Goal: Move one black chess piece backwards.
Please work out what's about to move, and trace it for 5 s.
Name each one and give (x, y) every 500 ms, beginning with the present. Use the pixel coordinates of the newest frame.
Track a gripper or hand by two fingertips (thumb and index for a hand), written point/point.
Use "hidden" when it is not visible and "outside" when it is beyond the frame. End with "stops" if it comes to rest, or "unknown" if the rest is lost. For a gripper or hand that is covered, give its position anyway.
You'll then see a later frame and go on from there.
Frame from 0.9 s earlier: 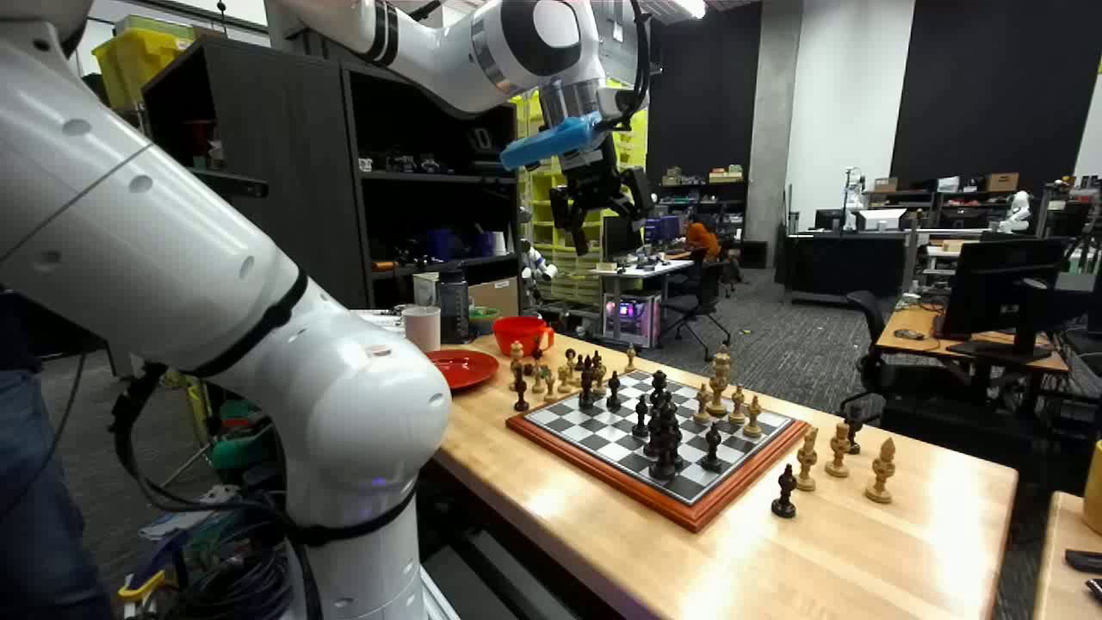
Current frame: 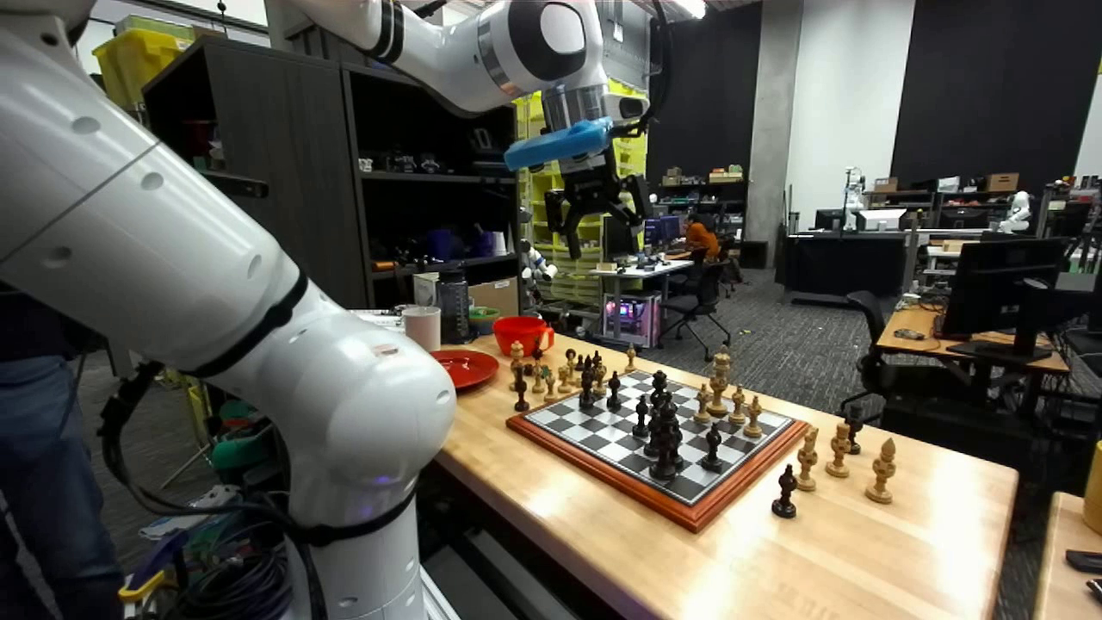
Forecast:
bystander's hand: outside outside outside outside (3, 193)/(19, 195) (13, 199)/(30, 202) outside outside outside (45, 198)/(62, 203) (42, 198)/(59, 203)
gripper: (633, 257)/(580, 261) (637, 294)/(578, 293) (651, 336)/(592, 333) (668, 360)/(610, 356) (675, 382)/(618, 377) (674, 401)/(617, 393) (674, 383)/(618, 378) (666, 351)/(614, 350) (661, 346)/(613, 345) (671, 361)/(623, 357) (682, 365)/(636, 361)

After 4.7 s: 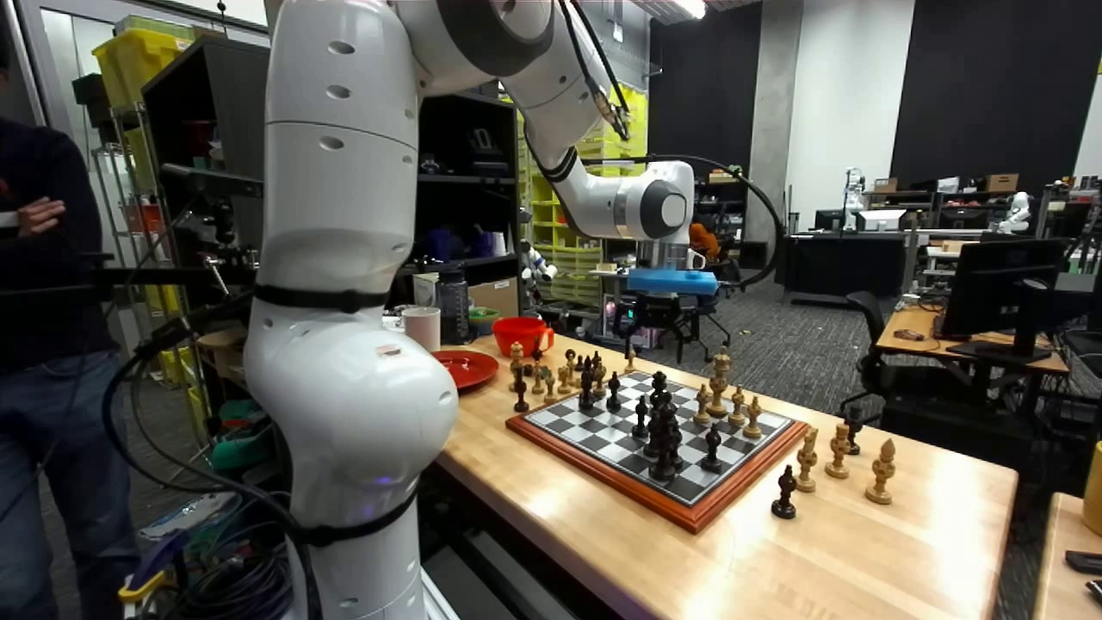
black chess piece: (658, 393) (658, 393) (658, 393) (658, 393) (658, 393) (655, 388) (652, 384) (651, 374) (654, 370) (660, 372) (661, 378)
bystander's hand: (45, 198)/(62, 203) (40, 198)/(57, 203) (35, 198)/(52, 203) (20, 200)/(37, 205) (17, 195)/(35, 199) (17, 194)/(35, 197) (17, 193)/(36, 197) (22, 194)/(41, 198) stops
gripper: (675, 363)/(628, 359) (685, 368)/(638, 363) (689, 376)/(643, 371) (685, 379)/(638, 373) (678, 385)/(643, 380) (666, 386)/(651, 384) (660, 383)/(645, 380) (660, 371)/(644, 370) (660, 370)/(645, 368) (668, 369)/(653, 368) (668, 374)/(653, 373)

